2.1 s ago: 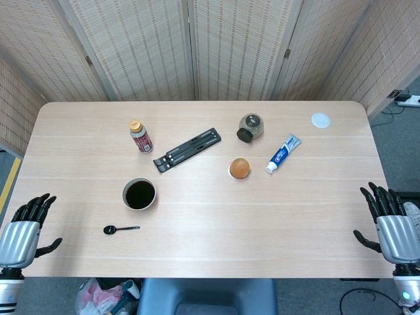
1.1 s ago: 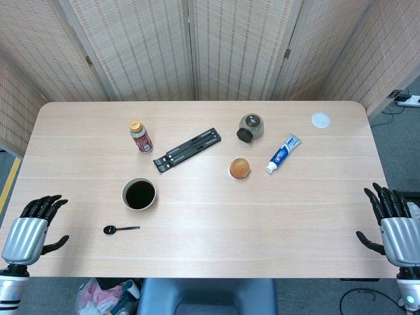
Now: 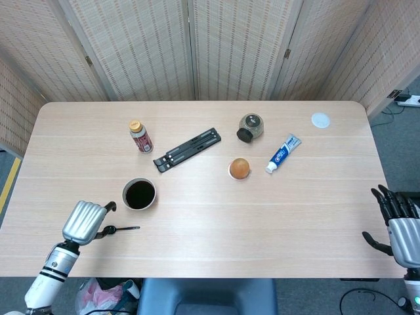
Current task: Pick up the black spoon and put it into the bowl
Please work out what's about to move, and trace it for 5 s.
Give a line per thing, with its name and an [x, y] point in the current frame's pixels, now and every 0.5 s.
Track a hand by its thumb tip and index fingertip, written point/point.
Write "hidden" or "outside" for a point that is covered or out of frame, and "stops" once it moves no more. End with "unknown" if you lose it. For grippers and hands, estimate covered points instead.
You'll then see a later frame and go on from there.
left robot hand: [107, 231]/[114, 210] [125, 232]/[130, 217] [131, 233]/[133, 222] [128, 234]/[130, 225] [128, 234]/[130, 225] [129, 234]/[130, 226] [130, 235]/[132, 227] [132, 238]/[134, 230] stops
right robot hand: [364, 233]/[372, 190] [366, 232]/[375, 189] [369, 232]/[378, 189] [369, 231]/[378, 188] [369, 232]/[379, 189] [370, 233]/[379, 190] [370, 233]/[380, 190] [371, 234]/[381, 191] [372, 235]/[383, 192] stops

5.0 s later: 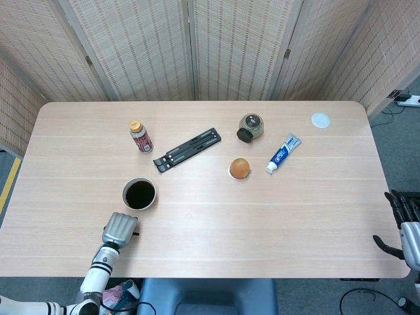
black spoon: [121, 232] [121, 230] [122, 230] [119, 227] [129, 214] [142, 199] [144, 195] [142, 194] [148, 192] [144, 192] [148, 194]
left robot hand: [131, 236]/[132, 230] [131, 235]/[132, 230] [132, 234]/[133, 230] [130, 231]/[130, 226] [139, 216]/[139, 211] [152, 200]/[152, 196] [153, 194]/[154, 191] [150, 194]/[150, 190] [157, 191]/[158, 188] [153, 192]/[154, 188] [157, 193]/[157, 189]

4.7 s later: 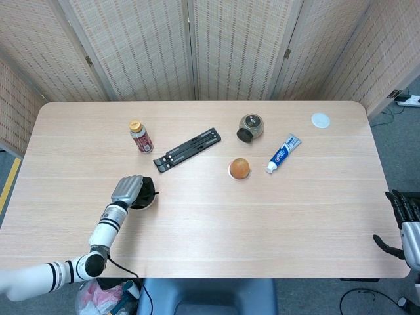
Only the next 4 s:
left robot hand: [152, 196]/[153, 191] [159, 192]/[160, 188] [150, 195]/[151, 190] [157, 192]/[158, 188] [150, 192]/[151, 188] [154, 193]/[155, 189] [150, 188]/[150, 184] [146, 194]/[143, 159] [100, 190]/[94, 160]

